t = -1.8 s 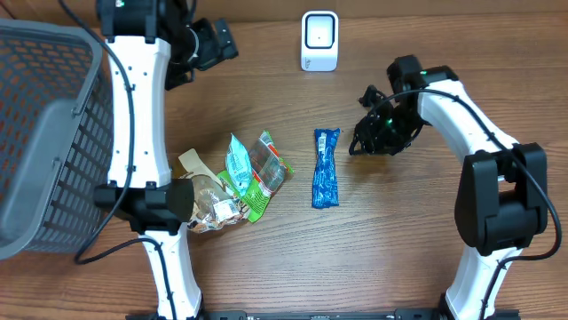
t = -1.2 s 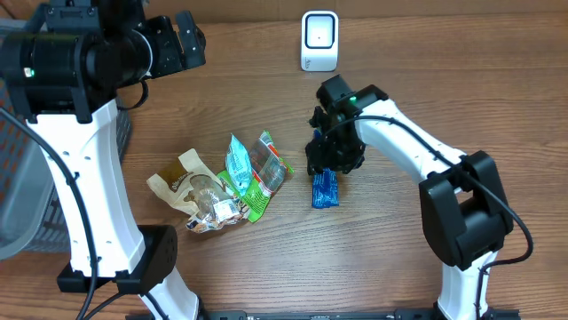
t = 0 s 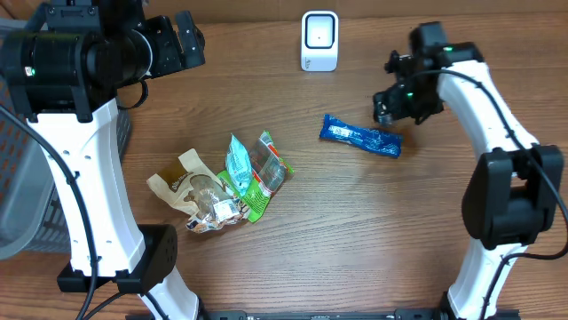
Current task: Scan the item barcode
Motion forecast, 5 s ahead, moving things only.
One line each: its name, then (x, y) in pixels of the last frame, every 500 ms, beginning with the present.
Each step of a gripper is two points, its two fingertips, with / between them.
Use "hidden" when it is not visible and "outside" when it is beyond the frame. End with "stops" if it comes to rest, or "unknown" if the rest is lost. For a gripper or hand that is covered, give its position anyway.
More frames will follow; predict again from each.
blue snack bar: (360, 137) (360, 137) (358, 140) (330, 144) (343, 132) (357, 128) (363, 127) (374, 126) (362, 76) (350, 39) (349, 26)
robot's right gripper: (377, 119)/(411, 111) (369, 137)/(391, 123) (362, 149)/(375, 142) (335, 152)/(343, 151) (353, 134)/(365, 139) (364, 125)/(392, 126) (363, 138)/(378, 137) (374, 135)/(375, 135) (365, 91)/(366, 91) (362, 69)/(363, 69) (370, 32)/(370, 32)

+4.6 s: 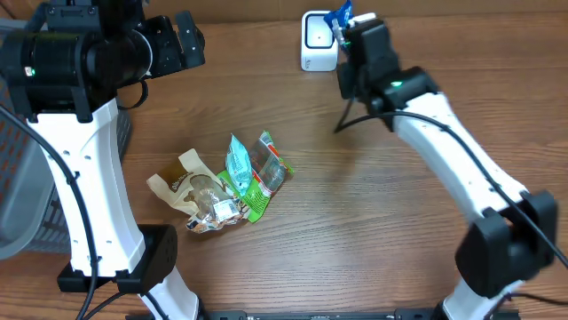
blue snack bar: (348, 31) (350, 25) (350, 22) (350, 23) (350, 24) (344, 21) (333, 12) (357, 22) (417, 31) (502, 147) (491, 161)
robot's right gripper: (360, 66)/(361, 66) (368, 30)/(368, 30) (361, 32)/(361, 31) (350, 24)/(351, 24) (364, 31)/(364, 30) (357, 29)/(357, 29) (350, 13)/(350, 13) outside (449, 58)/(449, 59) (501, 147)/(505, 150) (398, 106)/(419, 117)

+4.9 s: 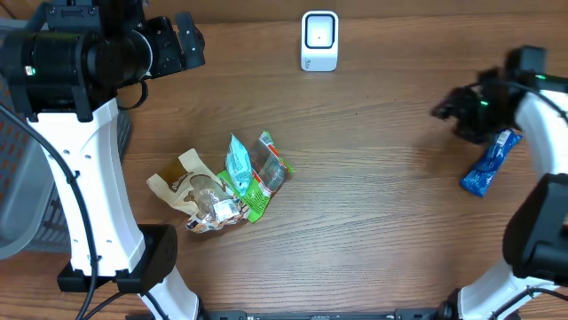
green and clear snack bag: (257, 177) (257, 177) (249, 184) (251, 184) (278, 183) (314, 170) (317, 170) (315, 167) (326, 158) (337, 118) (348, 136)
teal packet: (238, 164) (238, 164) (236, 168) (238, 167) (259, 151) (267, 139) stops
robot's right gripper: (427, 112)/(447, 127) (282, 142)/(304, 139) (277, 174)/(297, 166) (265, 162)/(288, 153) (298, 171)/(298, 171) (333, 159)/(344, 151) (343, 176)/(371, 183) (332, 159)/(345, 166) (342, 142)/(342, 142) (346, 108)/(346, 108) (358, 145)/(358, 145)

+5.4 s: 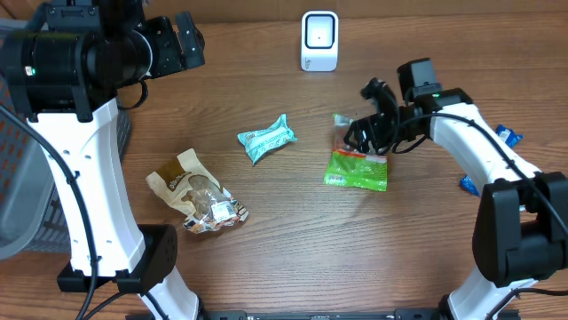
green and clear snack bag: (358, 154) (383, 156) (398, 160) (386, 155) (370, 156) (376, 150) (379, 146) (378, 145) (376, 140) (376, 121) (376, 102)
robot's right gripper: (347, 140)/(374, 131) (373, 130)/(407, 141) (411, 137)/(448, 157) (395, 135)/(395, 135) (401, 139)/(444, 140) (402, 125)/(440, 148) (381, 166)/(399, 180) (400, 119)/(424, 129) (381, 138)/(408, 165) (385, 143)/(387, 144) (383, 94)/(383, 94)

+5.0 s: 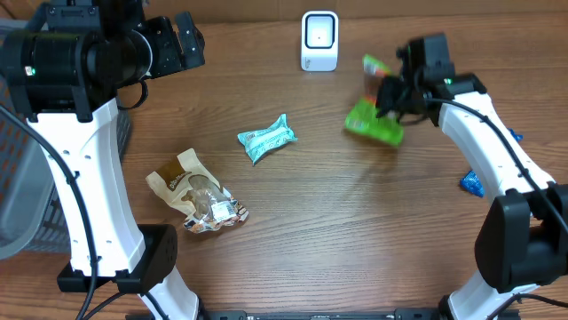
green and clear snack bag: (376, 102) (362, 46) (358, 31) (356, 37) (354, 33) (354, 28) (374, 21) (411, 40) (504, 129) (481, 138) (477, 140)
robot's right gripper: (383, 94)/(383, 94) (360, 24)/(360, 24) (364, 34)/(364, 34) (354, 36)/(354, 36) (353, 24)/(353, 24) (351, 36)/(351, 36) (357, 20)/(357, 20) (436, 30)/(436, 30) (522, 125)/(522, 125) (511, 75)/(524, 103) (314, 86)/(339, 92)

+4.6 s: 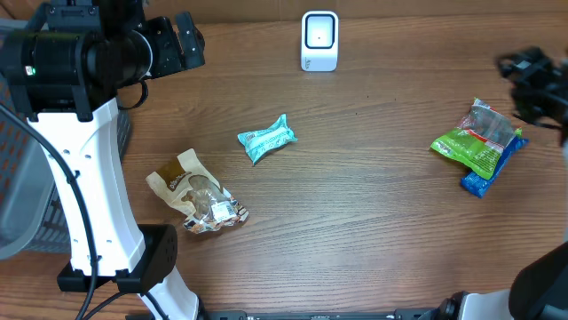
teal packet: (267, 139) (267, 139) (265, 139) (271, 139) (299, 129) (332, 88) (335, 40) (329, 22) (331, 25) (332, 26) (329, 16)
robot's right gripper: (488, 56)/(504, 85) (293, 108)/(318, 108) (282, 132)/(300, 127) (278, 138)/(285, 136) (336, 122)/(336, 122) (362, 82)/(362, 82) (367, 59)/(367, 59) (353, 22)/(353, 22) (342, 28)/(342, 28) (336, 35)/(336, 35) (335, 23)/(335, 23)

